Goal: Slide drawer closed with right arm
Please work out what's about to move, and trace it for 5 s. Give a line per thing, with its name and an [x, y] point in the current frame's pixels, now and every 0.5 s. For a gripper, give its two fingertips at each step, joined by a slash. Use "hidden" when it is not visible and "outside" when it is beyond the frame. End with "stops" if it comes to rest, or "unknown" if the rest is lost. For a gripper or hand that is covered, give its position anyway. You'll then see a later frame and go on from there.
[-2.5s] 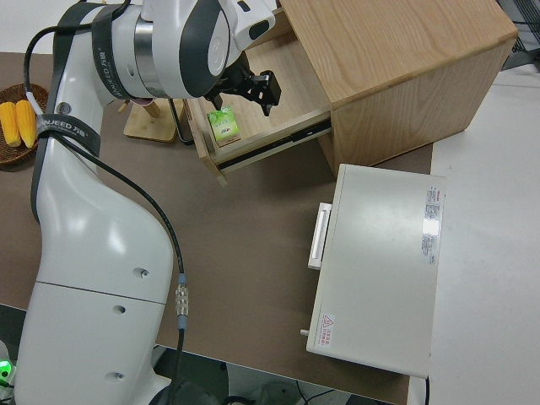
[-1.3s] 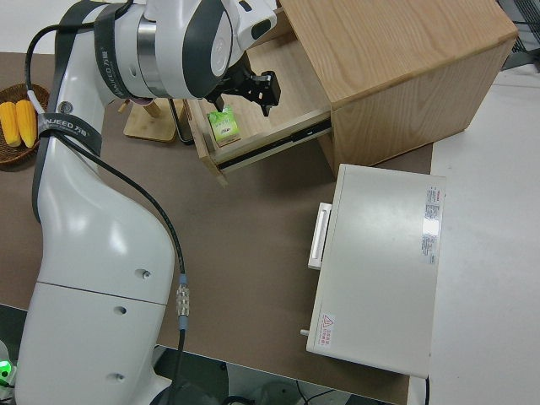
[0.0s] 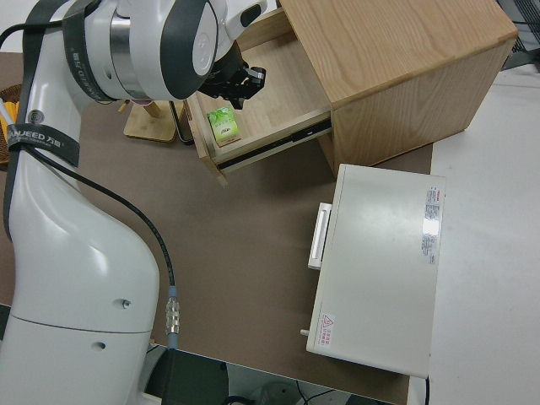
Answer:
wooden drawer with black handle: [255, 94] [255, 94] [255, 94] [255, 94] [257, 93] [259, 92] [262, 90] [283, 82] [306, 73] [327, 65] [340, 60]
small green carton: [224, 126] [224, 126] [224, 126] [224, 126] [225, 125] [228, 124] [231, 123] [251, 114] [275, 104] [294, 96] hidden
black robot gripper: [235, 107]/[240, 108] [176, 107]/[180, 108] [141, 120]/[145, 119] [117, 139]/[123, 135] [127, 141]/[132, 137] [152, 136]/[158, 131] [177, 130]/[183, 126] [203, 124]/[209, 119] [229, 117]/[235, 113] [253, 111]/[258, 107] [267, 106]/[273, 102]

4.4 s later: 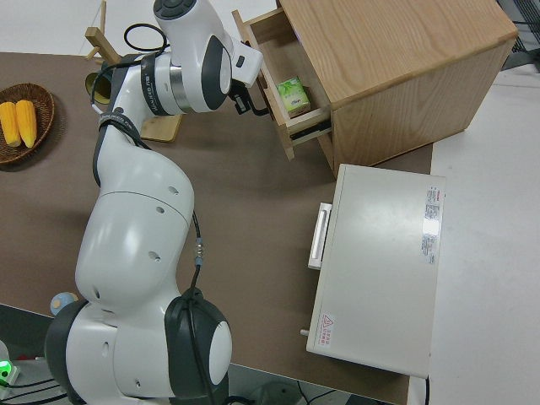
wooden drawer with black handle: [325, 66] [338, 61] [351, 56] [361, 51] stops
black robot gripper: [250, 112]/[256, 108] [264, 107]/[270, 103] [278, 103]/[284, 98] [290, 99]/[296, 94] [292, 99]/[298, 95] [289, 99]/[295, 95] [252, 99]/[258, 94] [232, 105]/[238, 102] [228, 117]/[233, 116] [224, 126]/[232, 127] [218, 128]/[244, 131]

